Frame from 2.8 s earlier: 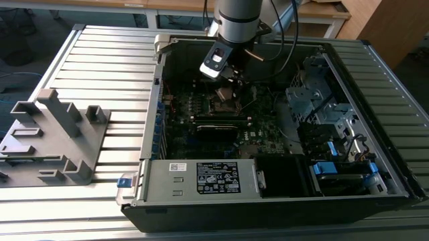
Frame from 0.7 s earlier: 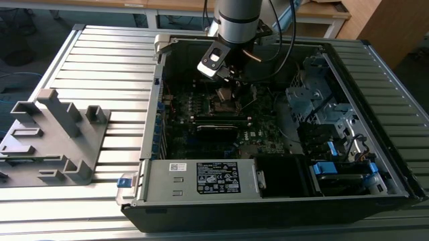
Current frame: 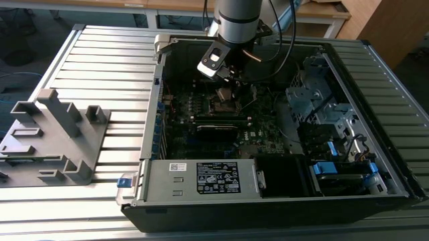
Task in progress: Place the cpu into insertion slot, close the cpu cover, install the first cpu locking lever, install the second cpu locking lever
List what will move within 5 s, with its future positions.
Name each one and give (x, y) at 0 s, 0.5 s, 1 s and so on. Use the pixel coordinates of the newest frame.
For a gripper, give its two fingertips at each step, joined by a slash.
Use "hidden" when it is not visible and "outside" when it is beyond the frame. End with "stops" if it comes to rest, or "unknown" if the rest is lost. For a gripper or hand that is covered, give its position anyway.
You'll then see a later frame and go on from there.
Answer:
silver square cpu: (225, 94) (225, 94) (225, 95) (225, 95) (224, 96) (223, 97) (223, 98) (222, 99) (222, 100) stops
gripper: (233, 101)/(227, 89) (233, 102)/(227, 90) (232, 103)/(228, 90) (232, 103)/(229, 91) (231, 104)/(230, 91) (230, 104)/(229, 92) (229, 106)/(228, 94) (228, 108)/(227, 96) stops

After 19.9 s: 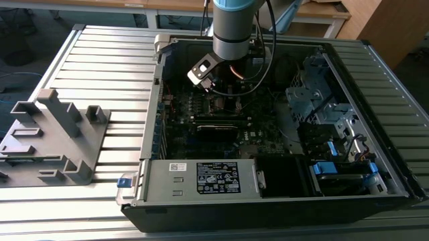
gripper: (227, 113)/(226, 100) (227, 113)/(225, 99) (227, 113)/(226, 99) (227, 111)/(226, 97) (227, 109)/(226, 95) (227, 109)/(226, 95) (227, 109)/(226, 96) (227, 106)/(226, 99) (227, 103)/(227, 102) stops

